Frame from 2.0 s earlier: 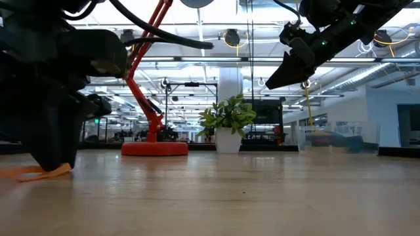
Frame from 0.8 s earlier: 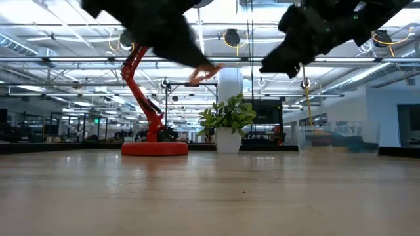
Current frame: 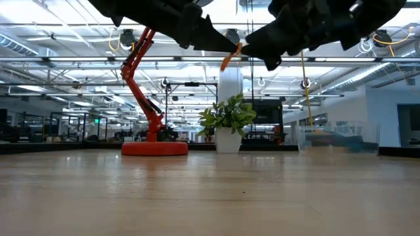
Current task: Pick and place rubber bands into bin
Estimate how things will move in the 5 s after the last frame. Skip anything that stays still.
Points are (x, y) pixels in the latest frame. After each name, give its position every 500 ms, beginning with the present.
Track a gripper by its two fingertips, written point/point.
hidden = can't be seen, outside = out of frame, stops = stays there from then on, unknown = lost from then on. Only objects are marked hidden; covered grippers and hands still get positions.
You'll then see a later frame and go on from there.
orange rubber band: (230, 57) (230, 61) (229, 62) (229, 62) (230, 62) (233, 64) (250, 73) (301, 82) (322, 116) (322, 123) (322, 130)
robot's left gripper: (236, 49)/(236, 49) (234, 52)/(235, 52) (233, 54)/(234, 54) (234, 52)/(234, 53) (234, 52)/(234, 52) (233, 53)/(234, 54) (194, 80)/(193, 82) (195, 78)/(193, 78) (195, 78)/(194, 79) (198, 76)/(197, 76) (196, 77)/(196, 76)
robot's right gripper: (248, 39)/(243, 49) (237, 54)/(234, 64) (237, 52)/(236, 53) (237, 53)/(237, 53) (237, 53)/(237, 53) (237, 55)/(237, 55) (252, 69)/(252, 69) (306, 73)/(306, 73) (331, 115)/(331, 115) (336, 126)/(337, 125) (330, 124)/(338, 122)

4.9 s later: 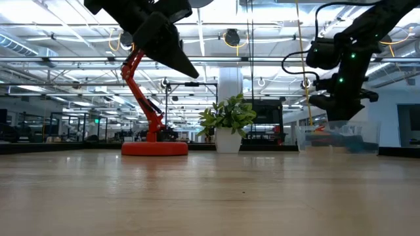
blue rubber band: hidden hidden hidden hidden hidden (3, 189) (24, 116) (197, 39) (217, 56) (223, 73) (224, 77)
robot's left gripper: (198, 76)/(197, 76) (184, 87)/(180, 86) (117, 81)/(87, 74) (47, 107)/outside (2, 208)/outside outside (39, 110)/(37, 110) (206, 35)/(206, 35) (223, 50)/(223, 50) (228, 69)/(228, 69) (229, 71)/(229, 71)
robot's right gripper: (332, 127)/(338, 125) (299, 89)/(305, 91) (277, 68)/(281, 71) (274, 73)/(278, 75) (270, 67)/(275, 69) (270, 67)/(274, 69) (270, 64)/(273, 67) (269, 59)/(272, 63) (254, 57)/(254, 62) (239, 59)/(238, 63) (238, 61)/(237, 64)

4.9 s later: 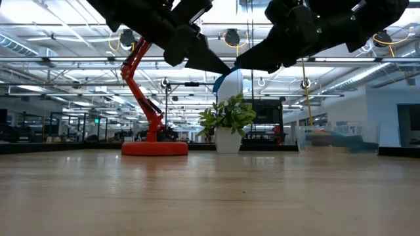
blue rubber band: (224, 77) (224, 77) (224, 78) (224, 78) (229, 78) (259, 75) (304, 96) (327, 122) (330, 129) stops
robot's left gripper: (229, 71)/(229, 71) (230, 70)/(230, 70) (230, 70)/(230, 70) (229, 71)/(229, 72) (225, 76)/(226, 77) (193, 79)/(194, 78) (193, 78)/(194, 77) (193, 78)/(194, 77) (193, 78)/(194, 77) (193, 79)/(193, 78) (171, 41)/(163, 30)
robot's right gripper: (238, 60)/(237, 64) (238, 65)/(236, 69) (237, 67)/(237, 67) (238, 68)/(238, 68) (238, 68)/(238, 68) (266, 66)/(266, 66) (312, 80)/(312, 80) (329, 110)/(329, 110) (335, 120)/(337, 120) (330, 119)/(336, 117) (301, 81)/(306, 81)

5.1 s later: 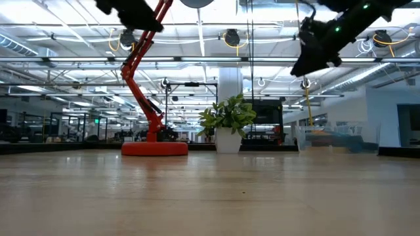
robot's left gripper: (162, 31)/(153, 17) (130, 47)/(128, 37) (114, 58)/(112, 47) (114, 63)/(112, 52) (114, 77)/(114, 67) (116, 76)/(115, 66) (116, 83)/(115, 78) stops
robot's right gripper: (294, 75)/(298, 76) (302, 60)/(302, 64) (318, 57)/(317, 62) (327, 53)/(323, 58) (324, 55)/(320, 60) (324, 63)/(320, 68) stops

